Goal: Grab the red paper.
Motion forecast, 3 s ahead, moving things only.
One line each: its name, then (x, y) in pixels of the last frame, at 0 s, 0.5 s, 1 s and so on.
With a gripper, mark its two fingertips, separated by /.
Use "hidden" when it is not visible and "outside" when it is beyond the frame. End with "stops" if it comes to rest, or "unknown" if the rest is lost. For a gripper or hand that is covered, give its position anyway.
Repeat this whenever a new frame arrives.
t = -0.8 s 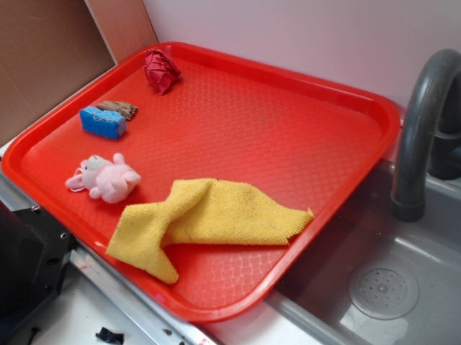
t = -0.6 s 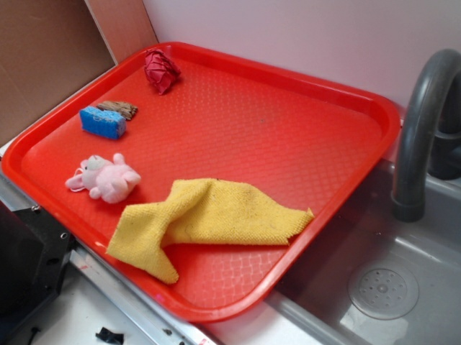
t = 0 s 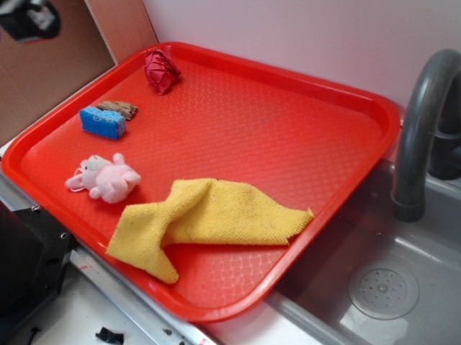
crumpled red paper: (161, 71) (161, 71) (161, 71) (159, 68) (158, 67) (150, 61) (142, 55)
robot's right gripper: outside/(46, 27) (104, 62)/(154, 33) (136, 79)/(173, 48) (146, 85)/(179, 59) (153, 85)/(183, 64) (162, 83)/(177, 74) (158, 67)/(171, 63)

